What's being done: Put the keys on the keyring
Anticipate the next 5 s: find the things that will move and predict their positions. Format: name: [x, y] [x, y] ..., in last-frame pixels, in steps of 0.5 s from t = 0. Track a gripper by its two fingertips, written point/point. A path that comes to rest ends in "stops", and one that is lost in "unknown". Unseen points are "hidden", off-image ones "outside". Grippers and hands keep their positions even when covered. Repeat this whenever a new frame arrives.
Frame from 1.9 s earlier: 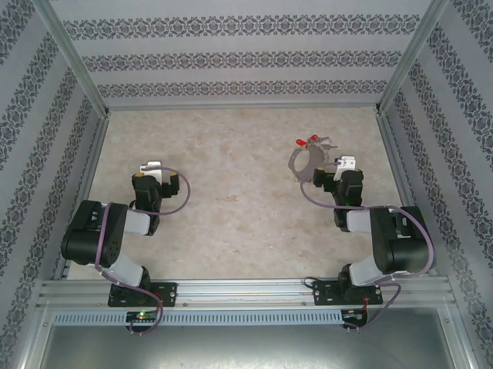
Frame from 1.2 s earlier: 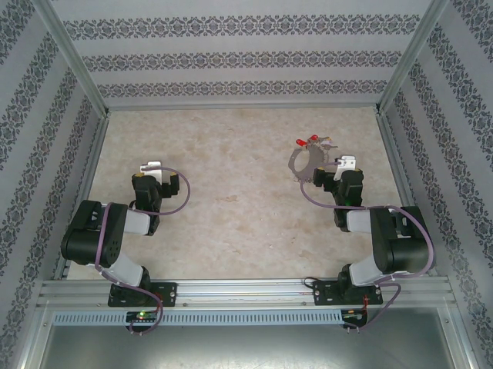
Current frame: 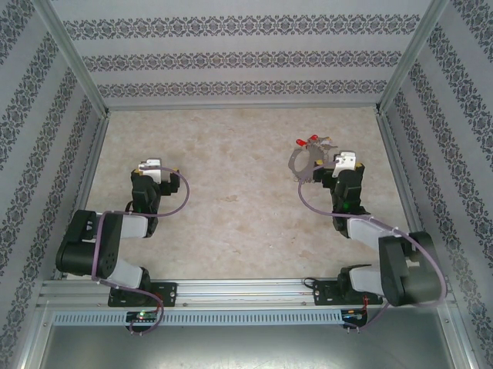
large metal keyring plate with small rings: [308, 161] [308, 161] [308, 161] [308, 161] [308, 161] [308, 161] [294, 173] [272, 194] [255, 208] stops
robot's left gripper: [145, 169]/[172, 170] [148, 165]/[176, 166] [214, 159]/[237, 162] [238, 179]/[257, 182] [237, 175]/[256, 180] [236, 174]/[254, 180] [233, 174]/[252, 180] [218, 175]/[239, 179] [198, 184]/[221, 185] [220, 195]/[232, 195] [242, 202]/[250, 204]
robot's right gripper: [322, 161]/[350, 163] [321, 150]/[349, 153] [296, 159]/[321, 162] [296, 173]/[312, 172] [302, 176]/[311, 175] [304, 180]/[311, 178] [308, 179]/[309, 179] [263, 195]/[263, 195] [233, 220]/[238, 219] [269, 217]/[279, 216] [280, 219]/[286, 219]

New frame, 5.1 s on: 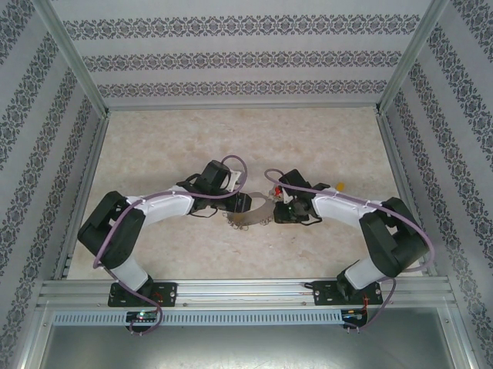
large metal keyring plate with small rings: [253, 209] [253, 209] [253, 209] [253, 209] [253, 209] [253, 209] [252, 208] [251, 208] [245, 212] [241, 218] [242, 225]
robot's left gripper: [243, 204]/[251, 205] [244, 205]/[251, 207] [245, 205]/[251, 206] [244, 207]/[250, 208] [244, 207]/[250, 208] [244, 207]/[250, 208] [243, 207]/[250, 208] [241, 193]/[246, 195] [237, 195]/[242, 200] [242, 197]/[245, 203] [246, 201]/[248, 208]
robot's right gripper: [278, 218]/[284, 218] [273, 213]/[279, 213] [273, 214]/[277, 214] [274, 215]/[280, 215] [273, 208]/[278, 208] [273, 210]/[277, 209] [274, 208]/[274, 208] [266, 197]/[267, 197] [258, 198]/[259, 197] [253, 203]/[253, 203] [252, 206]/[252, 206]

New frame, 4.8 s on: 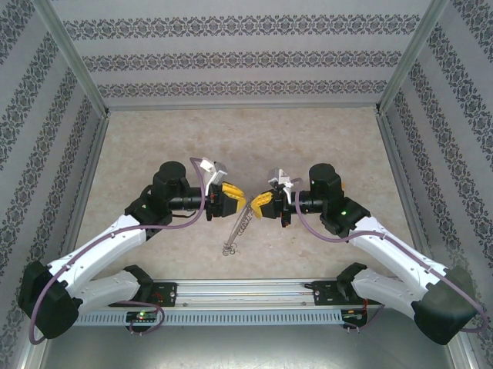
large metal keyring plate with small rings: [240, 223] [244, 228] [249, 230] [248, 230] [248, 230] [247, 229] [247, 228] [251, 229] [253, 232] stops
robot's left gripper: [243, 195]/[246, 202] [246, 206]/[249, 214] [249, 210]/[250, 213] [250, 213]/[250, 213] [249, 212]/[249, 212] [250, 213]/[250, 214] [249, 213]/[250, 213] [249, 208]/[250, 213] [246, 208]/[248, 219] [250, 213]/[252, 225] [253, 219]/[254, 224]
robot's right gripper: [252, 206]/[252, 205] [251, 209]/[251, 209] [251, 210]/[251, 210] [252, 212]/[252, 207] [257, 218]/[259, 208] [253, 218]/[256, 210] [251, 215]/[251, 212] [255, 214]/[255, 214] [258, 219]/[258, 219] [256, 221]/[256, 220] [255, 223]/[255, 222]

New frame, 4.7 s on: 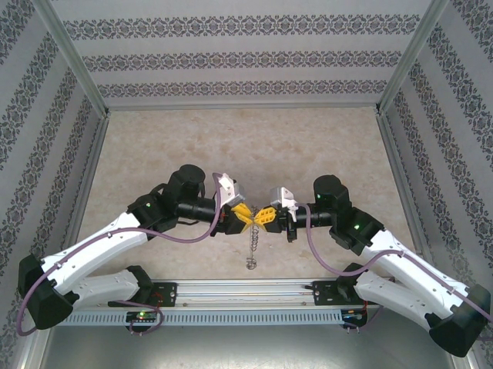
large metal keyring plate with small rings: [253, 234] [252, 234] [250, 234] [249, 228] [248, 222] [249, 212] [249, 213] [249, 213] stops
robot's left gripper: [251, 216]/[252, 224] [254, 222]/[254, 222] [253, 220]/[253, 221] [249, 215]/[249, 215] [244, 207]/[244, 207] [245, 198]/[245, 199] stops
robot's right gripper: [255, 222]/[255, 221] [256, 223]/[256, 222] [256, 223]/[256, 219] [267, 210]/[281, 189] [331, 175]/[353, 180] [328, 183]/[348, 180] [330, 192]/[342, 190] [331, 191]/[339, 190] [335, 191]/[338, 190] [334, 193]/[334, 193] [286, 191]/[287, 190]

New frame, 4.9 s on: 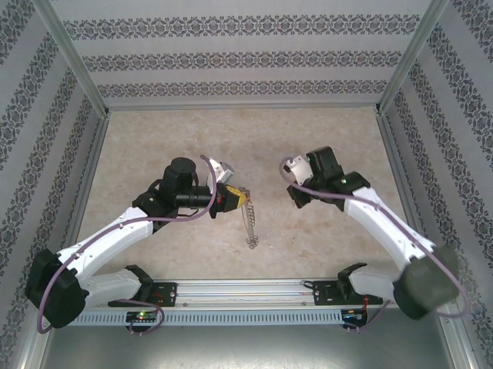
large metal keyring plate with small rings: [248, 216] [242, 217] [237, 218] [233, 219] [232, 219] [231, 220] [232, 221] [233, 220] [236, 224] [243, 236] [243, 235]
yellow-headed key: hidden hidden hidden [270, 220] [270, 220] [270, 220] [270, 220] [273, 220] [253, 219] stops
robot's left gripper: [245, 198]/[245, 198] [237, 197]/[237, 197] [232, 201]/[232, 201] [229, 204]/[229, 204] [227, 204]/[227, 204] [226, 205]/[226, 205] [226, 205]/[226, 205] [226, 205]/[226, 205] [232, 213]/[232, 213] [240, 220]/[240, 220] [243, 219]/[243, 219]
robot's right gripper: [291, 190]/[292, 190] [275, 211]/[275, 210] [268, 217]/[272, 215] [259, 220]/[266, 216] [265, 220]/[272, 214] [265, 221]/[269, 218] [267, 218]/[267, 218] [265, 213]/[266, 213] [250, 221]/[251, 221] stops

